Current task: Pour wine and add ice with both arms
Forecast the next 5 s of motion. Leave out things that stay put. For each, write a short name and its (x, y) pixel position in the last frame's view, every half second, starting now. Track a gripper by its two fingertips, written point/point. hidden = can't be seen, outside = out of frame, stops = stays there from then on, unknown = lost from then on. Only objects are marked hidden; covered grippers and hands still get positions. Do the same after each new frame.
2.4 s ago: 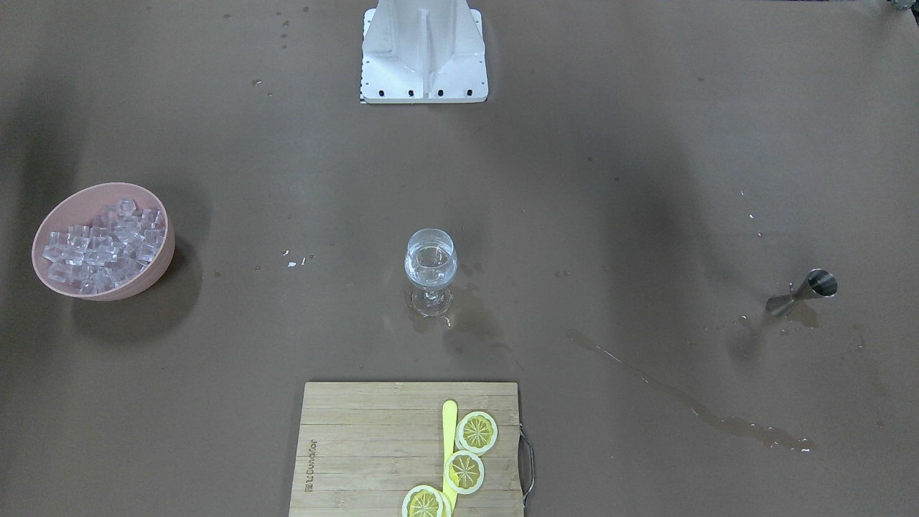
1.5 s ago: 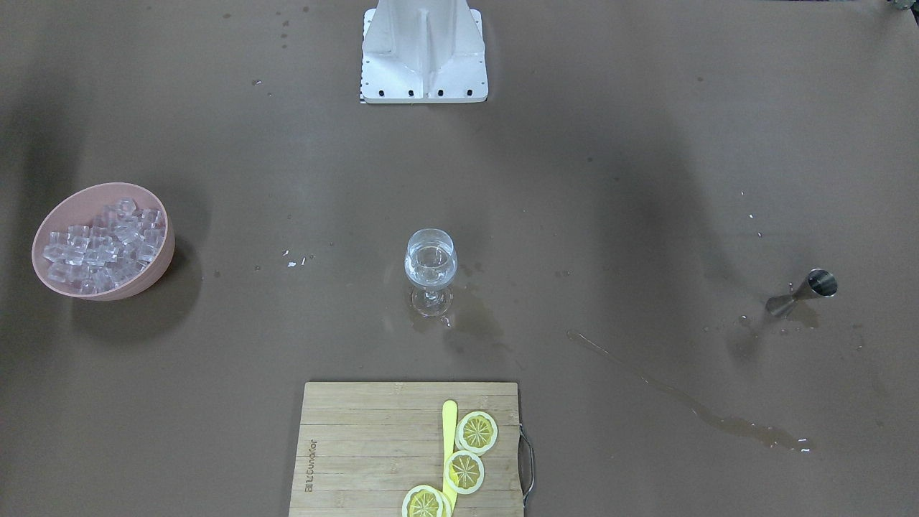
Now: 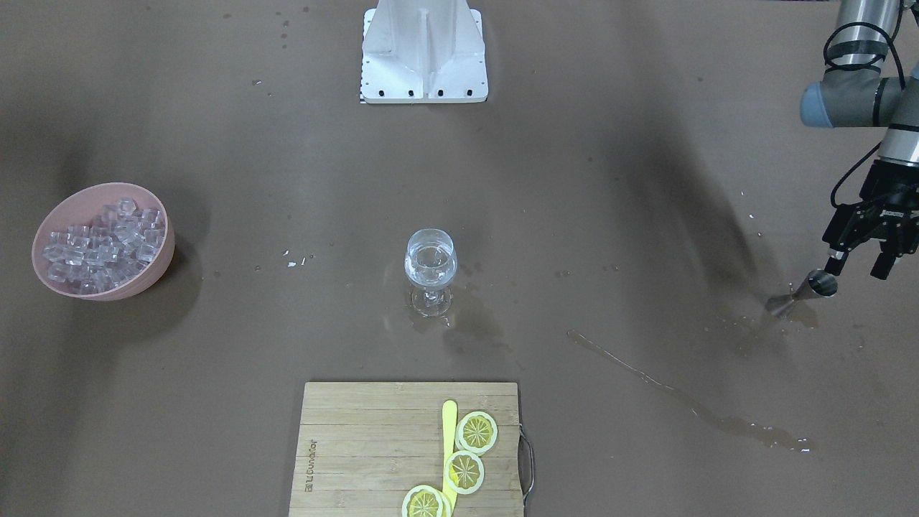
steel jigger: (801, 293) (801, 293) (801, 293) (801, 293) (801, 293) (801, 293) (800, 292) (798, 291) (797, 281) (720, 258) (635, 233)
robot's left gripper: (877, 279)/(833, 275) (843, 282)/(798, 280) (828, 282)/(781, 281) (818, 291)/(773, 291) (806, 305)/(777, 305) (800, 305)/(784, 305) (799, 304)/(787, 304) (796, 303)/(784, 302) (796, 295)/(782, 295) (742, 287)/(725, 289) (604, 256)/(587, 258)
robot's right gripper: outside (35, 214)/outside (77, 234)/(22, 222) (103, 230)/(51, 216) (117, 225)/(65, 215) (136, 223)/(83, 215) (141, 219)/(89, 211) (143, 214)/(91, 206) (144, 211)/(98, 206) (155, 214)/(115, 210) (157, 215)/(124, 212)

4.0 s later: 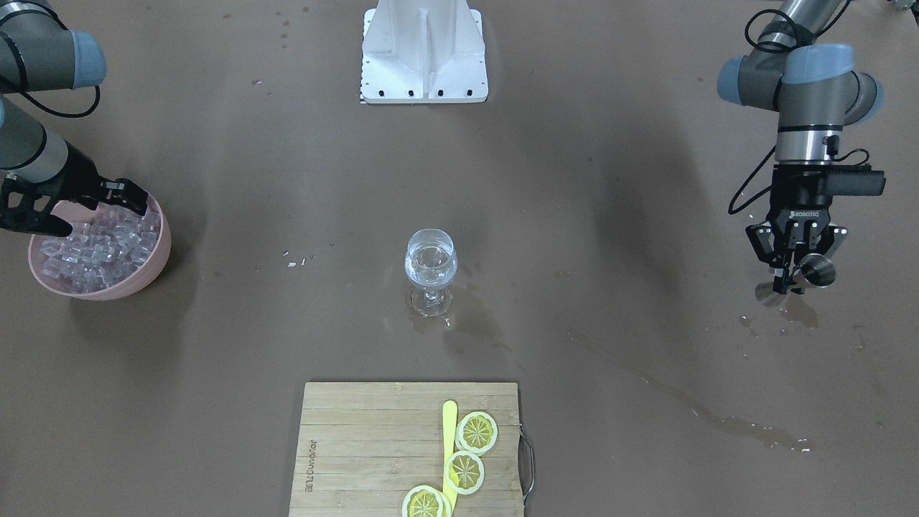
steel jigger: (797, 280) (713, 256) (628, 231) (544, 207) (520, 215) (503, 224) (494, 230) (485, 236) (488, 241) (488, 237) (487, 231)
robot's left gripper: (793, 294)/(780, 293) (731, 287)/(714, 289) (598, 253)/(580, 254) (554, 223)/(539, 225) (532, 223)/(518, 227) (524, 235)/(511, 239) (513, 234)/(500, 239) (502, 245)/(491, 249) (502, 246)/(493, 251) (507, 237)/(499, 243) (504, 238)/(497, 243)
robot's right gripper: (145, 212)/(99, 206) (156, 214)/(116, 211) (157, 215)/(124, 212) (153, 215)/(129, 213) (152, 219)/(129, 217) (152, 217)/(137, 215) (142, 210)/(127, 208) (148, 213)/(122, 209) (154, 216)/(126, 212) (154, 219)/(129, 215) (155, 222)/(130, 219)

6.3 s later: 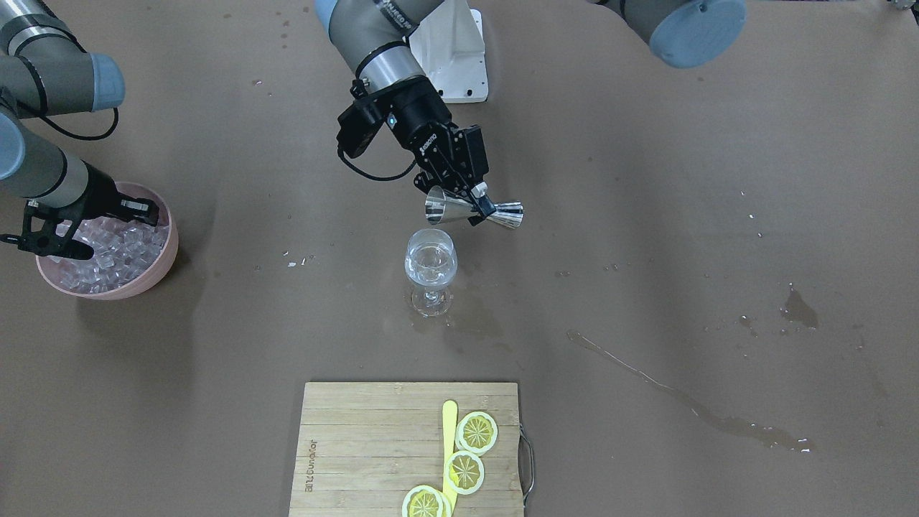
steel jigger: (472, 211) (547, 197) (630, 234) (713, 278) (790, 317) (807, 318) (827, 311) (850, 294) (854, 295) stops
clear ice cube: (158, 218) (155, 218) (146, 216) (135, 214) (128, 212) (159, 212) (196, 225) (243, 257) (309, 267) (366, 270) (404, 261)
robot's left gripper: (491, 217)/(483, 223) (564, 201)/(550, 207) (683, 263)/(666, 267) (757, 295)/(740, 297) (789, 325)/(773, 326) (799, 338)/(785, 338) (831, 314)/(818, 314) (847, 304)/(834, 304) (850, 304)/(838, 304) (855, 305)/(842, 305) (858, 303)/(846, 303)
robot's right gripper: (157, 222)/(132, 219) (151, 222)/(140, 220) (152, 222)/(141, 220) (146, 223)/(135, 221) (127, 220)/(115, 218) (149, 214)/(137, 212) (193, 241)/(180, 238) (238, 275)/(225, 270) (294, 293)/(280, 288) (370, 298)/(357, 293) (426, 286)/(412, 281)

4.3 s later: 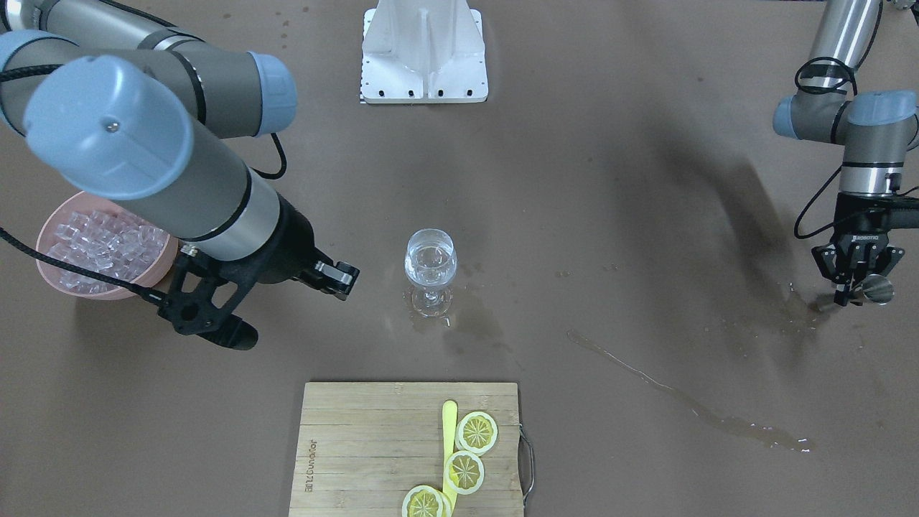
clear ice cube: (352, 273) (390, 264) (428, 256) (451, 242) (452, 236) (444, 246) (436, 256) (431, 263) stops
robot's left gripper: (854, 305)/(841, 305) (857, 303)/(844, 304) (864, 303)/(851, 304) (866, 303)/(851, 304) (879, 296)/(842, 297) (897, 239)/(847, 239) (900, 191)/(853, 188) outside/(907, 183) outside/(907, 186) outside outside
robot's right gripper: (345, 294)/(332, 289) (406, 294)/(393, 289) (438, 281)/(425, 277) (438, 272)/(425, 268) (441, 264)/(428, 260) (438, 251)/(426, 247) (438, 251)/(424, 247) (453, 252)/(409, 238) (412, 262)/(359, 248) (267, 281)/(205, 273) (96, 271)/(30, 269)

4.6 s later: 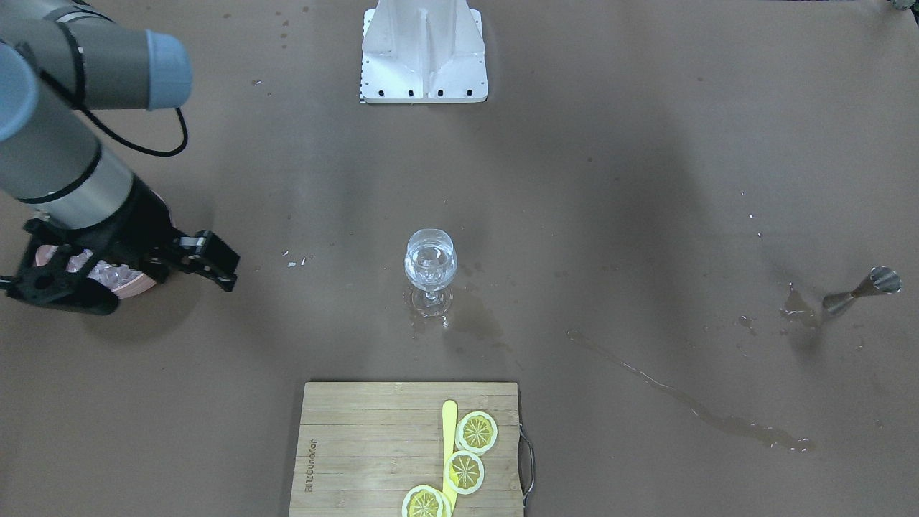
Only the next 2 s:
robot's right gripper: (232, 285)/(169, 278) (69, 259)/(3, 258) outside outside outside

